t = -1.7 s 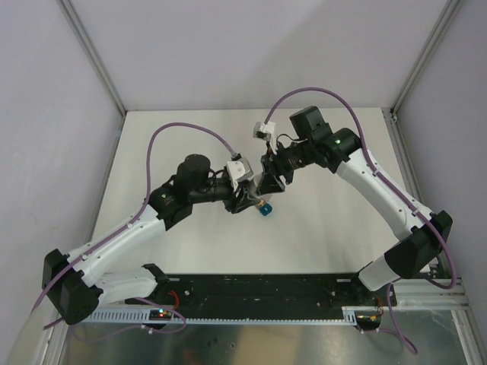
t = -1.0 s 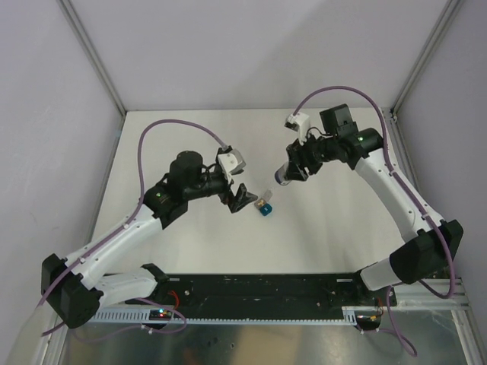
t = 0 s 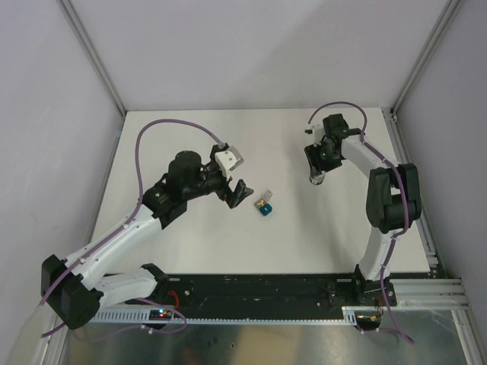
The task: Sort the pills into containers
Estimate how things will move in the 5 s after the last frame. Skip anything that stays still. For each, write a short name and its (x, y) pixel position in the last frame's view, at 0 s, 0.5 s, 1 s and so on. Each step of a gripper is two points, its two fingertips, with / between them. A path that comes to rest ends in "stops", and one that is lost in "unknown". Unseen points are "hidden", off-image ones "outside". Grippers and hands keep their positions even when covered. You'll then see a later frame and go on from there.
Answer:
robot's left gripper: (237, 167)/(253, 190) (237, 168)/(253, 191) (237, 171)/(252, 193) (236, 170)/(251, 192) (226, 168)/(244, 188) (213, 163)/(233, 182) (204, 165)/(225, 180) stops
robot's right gripper: (313, 176)/(324, 171) (312, 174)/(323, 170) (310, 175)/(328, 168) (303, 164)/(324, 153) (295, 174)/(316, 158) (285, 184)/(305, 170) (265, 203)/(282, 189) (256, 216)/(272, 202) (260, 216)/(273, 205) (263, 215)/(273, 206) (264, 214)/(272, 207)

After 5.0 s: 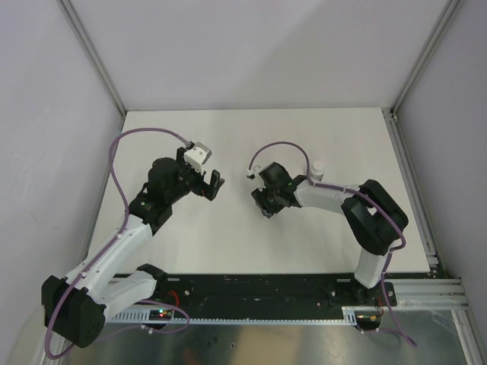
teal and grey pill box: (264, 206) (265, 203) (263, 193) (256, 202) (251, 205) (252, 207) (253, 206) (254, 203) (254, 200) (254, 198) hidden
robot's left gripper: (201, 164)/(223, 179) (201, 165)/(223, 179) (205, 166)/(226, 177) (220, 157)/(237, 167) (238, 172)/(249, 184) (246, 180)/(253, 194) (249, 190)/(255, 203) (251, 194)/(256, 206) (252, 196)/(256, 206) (253, 199)/(255, 205) (253, 201)/(255, 206)
robot's right gripper: (264, 213)/(272, 207) (265, 211)/(273, 205) (266, 201)/(272, 193) (262, 212)/(264, 201) (258, 215)/(260, 203) (258, 216)/(260, 204) (260, 213)/(263, 201) (261, 209)/(264, 197) (261, 207)/(264, 195) stops

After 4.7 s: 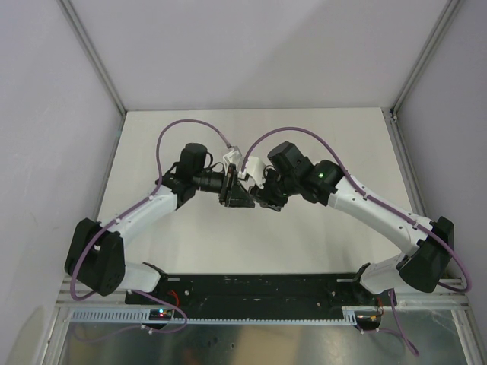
robot's left gripper: (254, 201)/(255, 205) (253, 199)/(256, 207) (251, 195)/(255, 206) (252, 191)/(256, 199) (254, 195)/(255, 198) (255, 195)/(256, 197) stops
robot's right gripper: (262, 204)/(265, 193) (261, 206)/(264, 194) (261, 207)/(264, 196) (259, 207)/(262, 195) (260, 205)/(263, 193) (261, 205)/(265, 193) (259, 208)/(266, 187) (261, 206)/(269, 185) (264, 200)/(271, 182) (259, 207)/(263, 194) (258, 206)/(260, 202)

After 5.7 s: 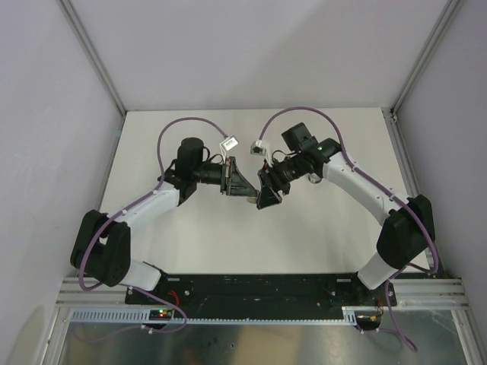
teal and grey pill box: (256, 199) (257, 198) (257, 198) (256, 196) (256, 192) (257, 183) (257, 182) (258, 183) (258, 183) (257, 185) (256, 187)
robot's left gripper: (257, 193)/(257, 194) (256, 192)/(257, 193) (256, 192)/(257, 192) (256, 192)/(257, 193) (252, 186)/(252, 186) (255, 178)/(257, 178) (255, 179)/(257, 178) (255, 181)/(257, 180) (255, 182)/(258, 180) (253, 185)/(259, 181) (251, 183)/(261, 178)
robot's right gripper: (258, 207)/(262, 197) (262, 203)/(267, 193) (260, 205)/(264, 195) (259, 205)/(263, 195) (267, 196)/(275, 183) (290, 192)/(301, 178) (297, 195)/(310, 181) stops

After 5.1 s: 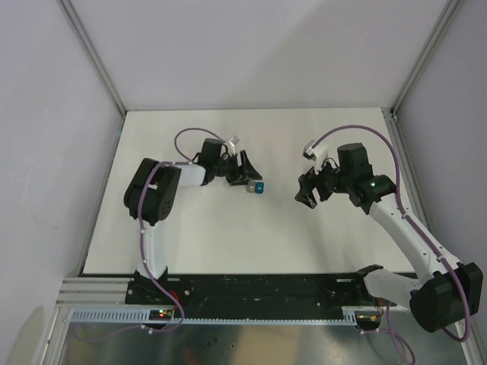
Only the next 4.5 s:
robot's left gripper: (251, 182)/(261, 178) (246, 179)/(260, 175) (239, 176)/(255, 175) (227, 167)/(246, 169) (210, 160)/(232, 167) (185, 155)/(210, 165) (165, 166)/(192, 173) (155, 174)/(183, 179) (144, 172)/(174, 173) (145, 174)/(174, 173)
robot's right gripper: (296, 197)/(309, 183) (295, 198)/(308, 183) (296, 197)/(310, 182) (301, 191)/(320, 176) (306, 185)/(328, 170) (320, 177)/(345, 165) (328, 175)/(354, 164) (339, 173)/(367, 166) (346, 177)/(376, 172) (349, 176)/(380, 172)

